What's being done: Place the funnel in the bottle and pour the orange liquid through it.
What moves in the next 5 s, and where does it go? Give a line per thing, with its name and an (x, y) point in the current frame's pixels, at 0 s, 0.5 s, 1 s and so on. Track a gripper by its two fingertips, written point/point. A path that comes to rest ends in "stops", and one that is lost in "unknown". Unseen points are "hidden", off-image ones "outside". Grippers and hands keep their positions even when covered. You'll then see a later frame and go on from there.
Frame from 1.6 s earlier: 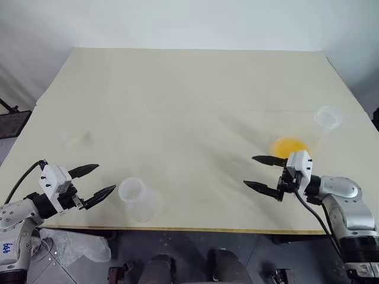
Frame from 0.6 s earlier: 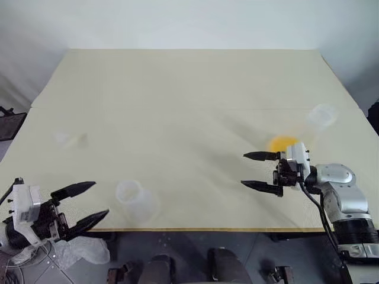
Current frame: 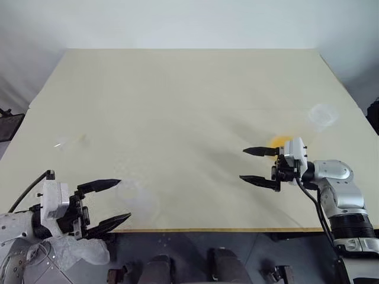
frosted plastic bottle: (139, 201) (149, 188) (158, 176) (186, 164) (224, 157) (236, 155) (235, 155) (233, 156) (230, 157) stops
orange liquid: (290, 150) (290, 150) (290, 150) (292, 150) (297, 152) stops
left gripper: (121, 180)/(131, 214) (137, 167)/(148, 195) (153, 154)/(165, 177) (187, 142)/(198, 163) (231, 135)/(239, 156) (245, 133)/(252, 153) (235, 131)/(242, 152) (218, 129)/(224, 153) (201, 126)/(206, 154) (148, 122)/(158, 146) (83, 128)/(102, 143)
right gripper: (242, 150)/(239, 176) (245, 150)/(241, 176) (249, 149)/(243, 175) (256, 150)/(248, 174) (268, 151)/(257, 174) (272, 148)/(259, 171) (273, 146)/(260, 169) (274, 145)/(262, 169) (276, 144)/(264, 169) (273, 139)/(264, 165) (269, 131)/(262, 158)

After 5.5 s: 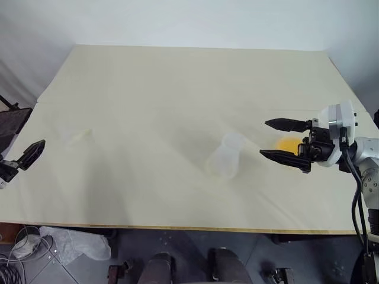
clear funnel: (76, 140) (76, 140) (76, 139) (79, 137) (91, 133) (143, 124) (195, 116) (229, 115) (233, 124) (233, 127) (215, 124)
left gripper: (18, 134)/(45, 140) (42, 130)/(68, 137) (66, 129)/(85, 134) (75, 133)/(82, 134) (90, 129)/(94, 131) (140, 121)/(142, 124) (189, 114)/(191, 117) (222, 113)/(223, 118) (228, 122)/(227, 127) (229, 125)/(225, 135) (244, 109)/(230, 138)
right gripper: (265, 122)/(259, 151) (263, 124)/(258, 153) (261, 125)/(256, 154) (261, 125)/(255, 154) (262, 126)/(257, 156) (269, 136)/(260, 164) (275, 147)/(263, 173) (278, 154)/(265, 179) stops

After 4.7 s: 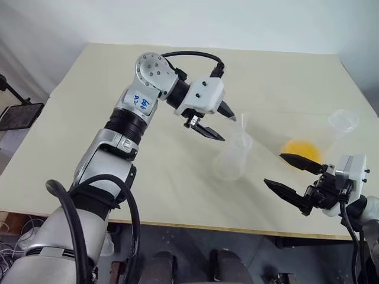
clear funnel: (235, 125) (201, 123) (201, 123) (201, 123) (201, 123) (201, 123) (201, 122) (193, 119) (191, 93) (195, 82) (205, 107)
left gripper: (236, 121)/(225, 140) (249, 102)/(233, 137) (213, 83)/(209, 117) (193, 97)/(200, 121) (187, 108)/(201, 126) (195, 109)/(208, 125) (199, 115)/(207, 123) (190, 115)/(193, 118) (186, 89)/(189, 92) (191, 80)/(193, 82) (200, 106)/(201, 108)

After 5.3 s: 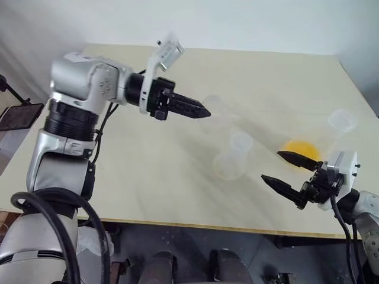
clear funnel: (216, 114) (232, 122) (233, 124) (229, 128) (229, 132) (233, 133) (237, 131) (241, 133) (243, 136) stops
left gripper: (210, 113)/(211, 115) (224, 122)/(226, 124) (227, 122)/(228, 125) (223, 126)/(224, 128) (223, 130)/(222, 133) (231, 131)/(229, 135) (238, 128)/(238, 134) (241, 110)/(242, 116) (230, 87)/(235, 97) (185, 96)/(194, 121) (186, 139)/(189, 169)
right gripper: (277, 152)/(261, 175) (272, 159)/(256, 182) (272, 162)/(255, 184) (270, 165)/(253, 187) (267, 167)/(249, 188) (266, 168)/(248, 189) (266, 166)/(248, 188) (266, 163)/(248, 185) (271, 158)/(252, 180) (289, 155)/(271, 175) (321, 161)/(296, 176)

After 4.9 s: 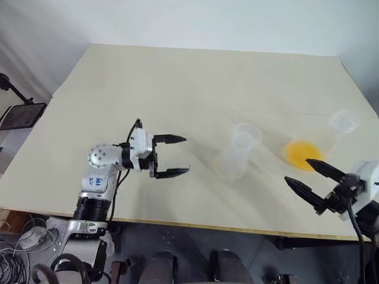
large clear conical flask: (311, 138) (311, 138) (311, 138) (311, 138) (305, 128) (298, 116) (297, 101) (293, 98) (293, 95) (293, 93) (293, 91)
orange liquid: (301, 154) (301, 154) (300, 153) (298, 152) (295, 139) (292, 124) (293, 112) (294, 114) (291, 108) (287, 104) (284, 103)
left gripper: (187, 140)/(189, 170) (184, 135)/(188, 165) (183, 133)/(188, 164) (179, 135)/(185, 167) (183, 134)/(188, 164) (188, 132)/(192, 162) (191, 130)/(195, 160) (192, 128)/(196, 159) stops
right gripper: (306, 160)/(284, 177) (354, 153)/(320, 162) (352, 132)/(318, 136) (340, 120)/(309, 118) (317, 109)/(292, 117) (294, 96)/(273, 116) (275, 85)/(261, 116) (265, 90)/(258, 121) (261, 91)/(257, 122) (257, 94)/(257, 122) (255, 94)/(257, 122)

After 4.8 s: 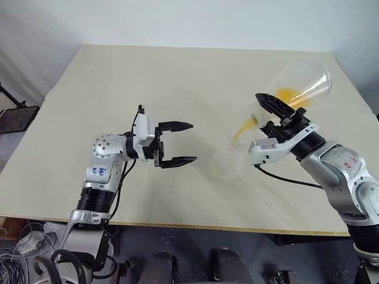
large clear conical flask: (293, 92) (294, 89) (295, 88) (295, 85) (296, 82) (294, 82) (293, 82) (292, 90) (297, 104) (305, 115) (312, 126)
orange liquid: (285, 103) (284, 102) (280, 105) (256, 127) (232, 154) (225, 165) stops
right gripper: (255, 94)/(256, 122) (255, 95)/(257, 122) (255, 96)/(258, 122) (254, 96)/(259, 122) (253, 95)/(259, 120) (252, 96)/(259, 121) (251, 97)/(259, 121) (257, 94)/(258, 122) (284, 86)/(270, 115) (313, 86)/(291, 103) (342, 86)/(312, 91)

